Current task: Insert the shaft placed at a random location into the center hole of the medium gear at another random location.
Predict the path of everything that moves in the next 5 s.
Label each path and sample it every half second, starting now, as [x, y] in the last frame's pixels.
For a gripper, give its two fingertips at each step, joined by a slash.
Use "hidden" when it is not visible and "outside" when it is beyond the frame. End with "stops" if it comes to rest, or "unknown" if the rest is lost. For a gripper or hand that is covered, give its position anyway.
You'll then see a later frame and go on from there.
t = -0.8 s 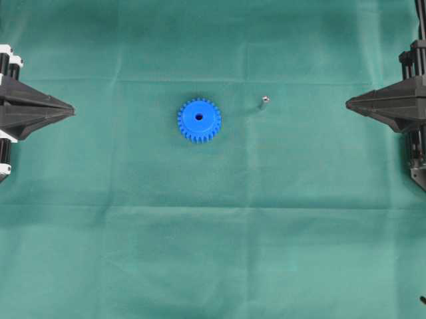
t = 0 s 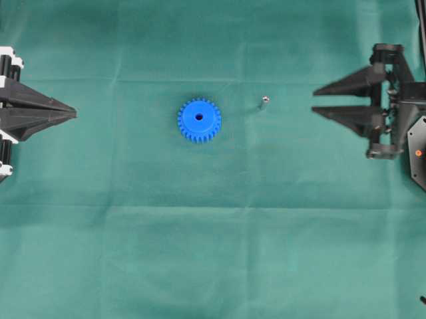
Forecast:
small metal shaft: [264, 103] [264, 103] [264, 103] [264, 103] [264, 102] [265, 98] [267, 88] [261, 87] [232, 96] [200, 102] [198, 106]
robot's right gripper: [307, 112]/[309, 85] [280, 115]/[288, 74] [264, 116]/[272, 79] [258, 112]/[268, 77] [258, 106]/[264, 85] [260, 99]/[261, 93] [263, 85]/[264, 79] [262, 81]/[264, 76] [226, 95]/[227, 89] [193, 99]/[195, 93] [191, 104]/[192, 98]

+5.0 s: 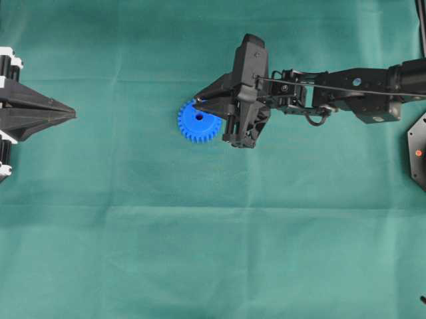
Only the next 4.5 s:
small metal shaft: [198, 106] [196, 109] [197, 110] [197, 110] [198, 112] [198, 114] stops
robot's right gripper: [191, 104]/[192, 98] [189, 107]/[190, 101] [188, 105]/[189, 99] [189, 102]/[190, 96] [190, 111]/[191, 105] [191, 115]/[192, 109] [192, 117]/[193, 111] [192, 117]/[193, 111] [186, 132]/[191, 99] [189, 126]/[194, 94]

